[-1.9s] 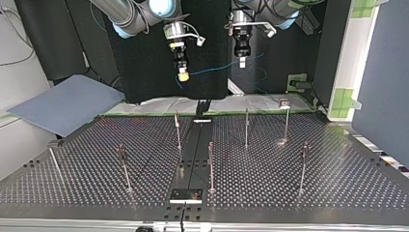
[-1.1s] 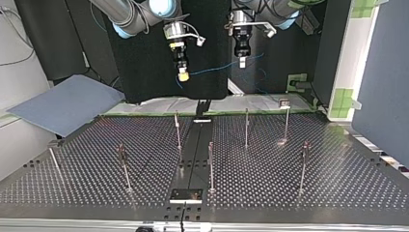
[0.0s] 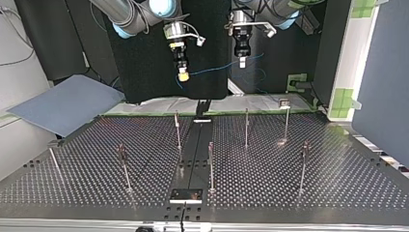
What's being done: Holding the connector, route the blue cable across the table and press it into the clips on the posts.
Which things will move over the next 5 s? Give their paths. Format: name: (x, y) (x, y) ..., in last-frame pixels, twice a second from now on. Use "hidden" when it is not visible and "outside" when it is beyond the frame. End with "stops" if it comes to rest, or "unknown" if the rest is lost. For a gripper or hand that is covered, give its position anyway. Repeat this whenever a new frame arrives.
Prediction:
blue cable: (230, 64) (230, 64) (230, 64) (230, 64) (230, 64) (230, 63) (230, 61) (231, 59) (234, 63) (240, 72) (250, 79)
robot's left gripper: (241, 66) (241, 66) (241, 66) (241, 66) (241, 66) (241, 65) (241, 65) (241, 65) (244, 62) (251, 73) (270, 74)
robot's right gripper: (184, 77) (184, 77) (184, 77) (184, 77) (184, 77) (184, 76) (185, 75) (184, 65) (187, 71) (196, 88) (208, 98)

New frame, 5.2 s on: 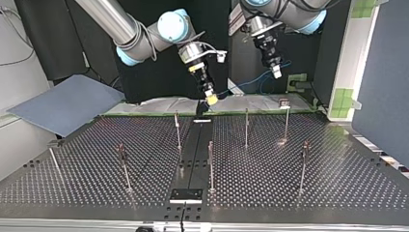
blue cable: (255, 80) (263, 87) (268, 100) (272, 113) (278, 120) (283, 127) (286, 133) (289, 138) (291, 141) (292, 145) (294, 149)
robot's left gripper: (277, 76) (285, 83) (295, 96) (304, 111) (312, 122) (319, 130) (319, 139) (328, 144) (333, 156) (336, 159) (357, 167)
robot's right gripper: (213, 99) (225, 103) (233, 115) (234, 126) (239, 128) (246, 135) (248, 137) (251, 143) (251, 146) (249, 148) (249, 150)

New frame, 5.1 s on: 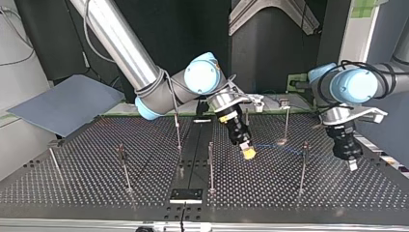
blue cable: (294, 150) (292, 149) (291, 150) (289, 152) (287, 153) (285, 152) stops
robot's left gripper: (353, 168) (336, 167) (333, 166) (333, 164) (333, 163) (335, 143) (326, 130) (322, 126) (299, 125) (292, 142) (285, 151)
robot's right gripper: (249, 150) (247, 151) (241, 154) (241, 154) (239, 154) (232, 155) stops

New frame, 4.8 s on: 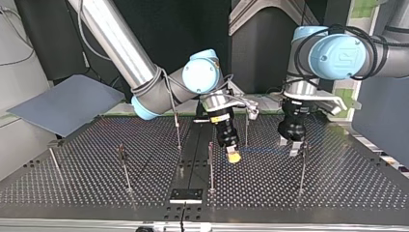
blue cable: (284, 150) (284, 150) (284, 151) (284, 147) (279, 129) (276, 114) (272, 103) (271, 103) (270, 103) (269, 107) (268, 113)
robot's left gripper: (288, 149) (281, 158) (282, 165) (285, 157) (283, 137) (279, 119) (274, 105) (265, 103) (263, 105) (263, 111) (264, 119)
robot's right gripper: (234, 153) (233, 154) (234, 153) (235, 152) (234, 139) (229, 123) (224, 114) (222, 107) (219, 108) (217, 108) (213, 114)

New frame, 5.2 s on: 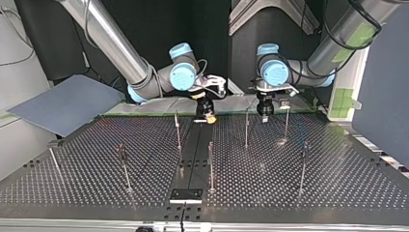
blue cable: (268, 114) (266, 118) (264, 120) (262, 122) (261, 122) (261, 114) stops
robot's left gripper: (264, 121) (267, 127) (268, 134) (270, 136) (267, 130) (259, 116) (253, 107) (250, 105) (236, 114) (232, 117) (233, 126)
robot's right gripper: (211, 116) (208, 118) (202, 122) (201, 124) (198, 126) stops

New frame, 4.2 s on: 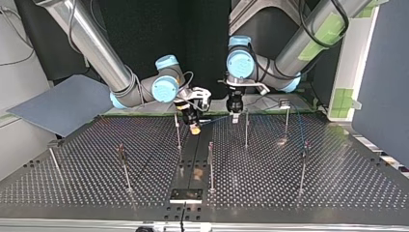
blue cable: (261, 112) (260, 112) (260, 112) (259, 112) (258, 112) (255, 114) (252, 120) (248, 126) (246, 130) stops
robot's left gripper: (233, 118) (234, 121) (233, 127) (235, 127) (237, 123) (236, 127) (238, 132) (243, 139) (229, 149) (226, 148) (224, 150)
robot's right gripper: (196, 127) (196, 127) (196, 127) (196, 127) (195, 130) (189, 139) (180, 138) (163, 148) (167, 150) (171, 147) (170, 151)

